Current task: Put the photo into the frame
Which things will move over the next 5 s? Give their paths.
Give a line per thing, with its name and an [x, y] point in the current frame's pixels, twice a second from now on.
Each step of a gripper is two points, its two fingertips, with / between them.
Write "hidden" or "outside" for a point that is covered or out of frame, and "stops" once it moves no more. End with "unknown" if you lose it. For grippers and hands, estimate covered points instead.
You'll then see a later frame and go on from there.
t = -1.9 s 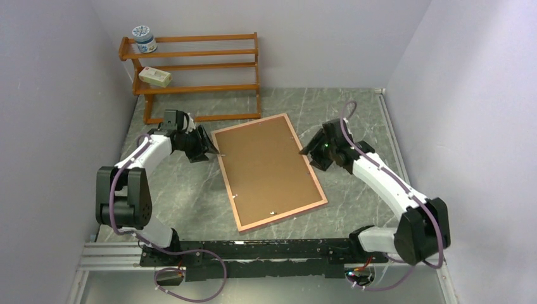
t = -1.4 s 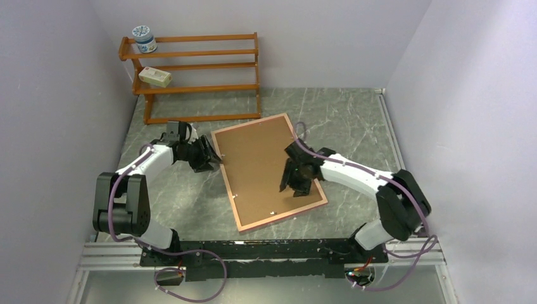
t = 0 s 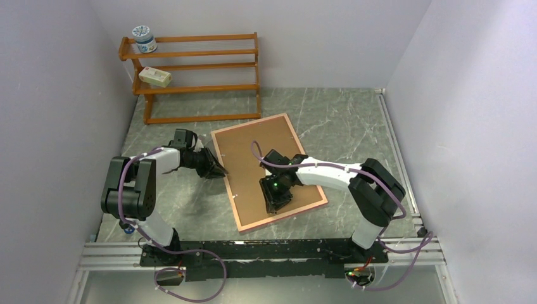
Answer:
robot's left gripper: [225, 175]/[227, 172] [226, 175]/[228, 173] [226, 177]/[232, 172] [220, 186]/[226, 181] [223, 193]/[227, 189] [223, 191]/[226, 187] stops
robot's right gripper: [267, 211]/[275, 209] [268, 214]/[273, 212] [266, 215]/[272, 213] [269, 215]/[271, 215] [268, 217]/[268, 217] [265, 209]/[270, 207] [261, 215]/[268, 212] [260, 220]/[267, 217] [261, 219]/[268, 216] [263, 213]/[275, 209] [264, 216]/[274, 211]

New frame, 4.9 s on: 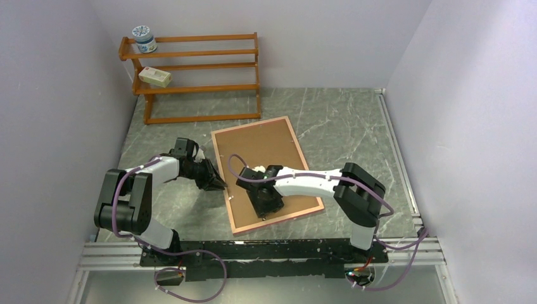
pink picture frame with photo: [263, 170] [263, 170] [263, 170] [263, 170] [263, 170] [264, 170] [266, 170] [267, 163] [268, 162] [268, 160] [256, 153]
robot's left gripper: [224, 188]/[226, 186] [224, 188]/[226, 185] [220, 185]/[223, 182] [185, 164]/[193, 158] [179, 182]/[190, 173] [182, 191]/[193, 181] [195, 191]/[206, 179] [219, 190]/[225, 178] [233, 186]/[237, 179] [236, 179]/[238, 177] [225, 164]/[228, 162]
robot's right gripper: [263, 216]/[274, 211] [266, 216]/[274, 213] [260, 214]/[271, 209] [222, 177]/[235, 173] [218, 178]/[228, 174] [222, 182]/[227, 180] [224, 182]/[228, 181] [227, 168]/[231, 168] [226, 167]/[230, 166] [226, 161]/[231, 161] [258, 113]/[277, 121]

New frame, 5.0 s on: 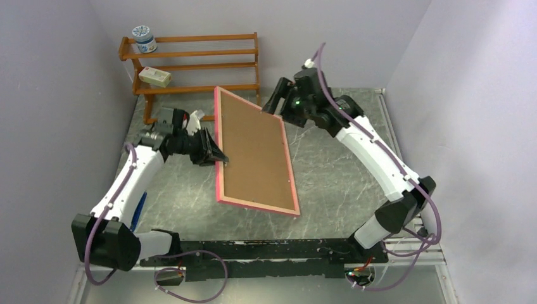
pink picture frame with photo: [255, 153] [238, 150] [232, 150] [236, 152] [241, 153] [253, 157] [266, 161] [273, 166] [274, 170] [276, 173] [284, 169]
robot's left gripper: [224, 161]/[227, 159] [209, 149]/[213, 147] [203, 144]/[207, 144] [212, 135]/[217, 136] [232, 141]/[236, 143] [239, 145]/[258, 153] [256, 139]/[273, 148] [226, 141]/[246, 137] [214, 161]/[232, 153] [219, 167]/[235, 160] [219, 165]/[235, 157]
robot's right gripper: [262, 110]/[282, 119] [273, 120]/[291, 129] [260, 121]/[278, 129] [237, 101]/[255, 113] [244, 99]/[263, 114] [251, 110]/[269, 124] [279, 121]/[286, 128] [307, 145]/[312, 149] [309, 159]/[315, 164] [310, 157]/[314, 160] [329, 146]/[332, 150]

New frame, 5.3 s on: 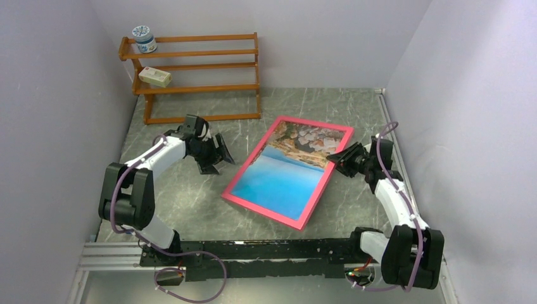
pink picture frame with photo: [289, 165] [284, 183] [284, 183] [284, 183] [289, 183] [295, 180] [297, 175] [288, 173] [278, 172] stops
robot's left gripper: [219, 172]/[234, 163] [218, 176]/[233, 166] [207, 185]/[225, 174] [210, 208]/[226, 193] [220, 192]/[237, 178] [233, 164]/[247, 151] [248, 138]/[261, 127] [234, 143]/[249, 133] [205, 169]/[223, 157] [209, 196]/[224, 180] [219, 197]/[231, 181]
robot's right gripper: [328, 158]/[331, 162] [320, 188]/[326, 200] [338, 179]/[351, 197] [333, 140]/[347, 154] [328, 146]/[340, 160] [341, 164]/[354, 179] [342, 172]/[355, 187] [333, 178]/[345, 195] [321, 185]/[336, 200] [319, 136]/[335, 146] [302, 135]/[318, 141]

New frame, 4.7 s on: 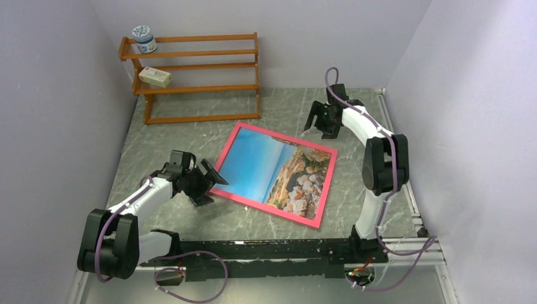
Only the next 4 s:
pink picture frame with photo: [275, 172] [274, 177] [274, 181] [271, 185] [262, 184] [258, 179] stops
robot's left gripper: [213, 199]/[227, 183] [219, 194]/[232, 178] [213, 188]/[227, 173] [221, 171]/[234, 157] [223, 149]/[235, 137] [213, 153]/[229, 141] [187, 136]/[208, 126] [146, 149]/[172, 138] [123, 175]/[151, 162]
robot's right gripper: [306, 130]/[322, 137] [300, 140]/[316, 145] [302, 157]/[318, 163] [301, 168]/[316, 175] [290, 169]/[304, 177] [291, 157]/[308, 165] [333, 138]/[358, 149] [389, 140]/[415, 160] [399, 159]/[425, 179]

